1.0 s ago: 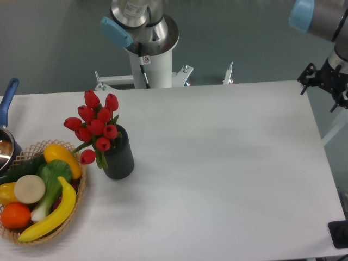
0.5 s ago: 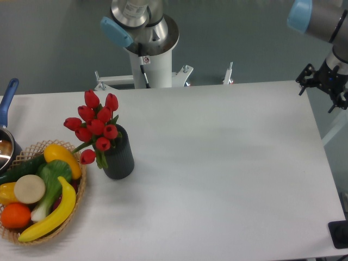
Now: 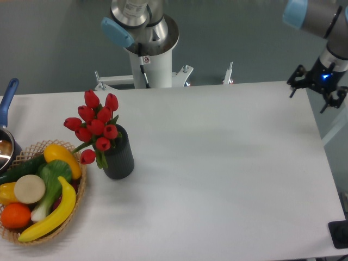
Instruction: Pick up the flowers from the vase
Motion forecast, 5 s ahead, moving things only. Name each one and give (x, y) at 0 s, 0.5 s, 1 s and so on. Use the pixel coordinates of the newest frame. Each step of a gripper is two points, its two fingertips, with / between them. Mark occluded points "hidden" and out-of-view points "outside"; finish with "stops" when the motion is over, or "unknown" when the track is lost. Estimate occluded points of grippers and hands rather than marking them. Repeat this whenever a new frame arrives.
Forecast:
red tulip bouquet: (96, 128) (96, 128) (96, 128) (96, 128) (96, 128) (95, 128) (95, 130) (90, 129) (82, 112) (76, 92) (79, 78)
gripper: (324, 109)/(295, 95) (288, 114)/(260, 102) (244, 120)/(216, 105) (180, 128)/(155, 108) (134, 130)/(114, 105) (118, 141)/(100, 114) (114, 143)/(100, 121) (104, 131)/(104, 131) (96, 114)/(95, 114) (89, 96)/(88, 95) (95, 86)/(94, 84)

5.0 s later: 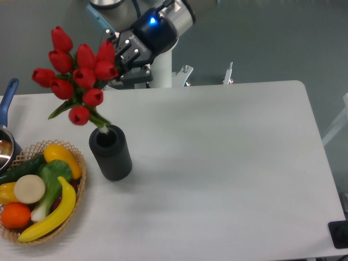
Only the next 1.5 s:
red tulip bouquet: (79, 78) (134, 72) (227, 95) (256, 117)
gripper: (95, 86)/(94, 84) (144, 77)/(143, 76) (235, 89)/(235, 89) (261, 104)/(261, 104)

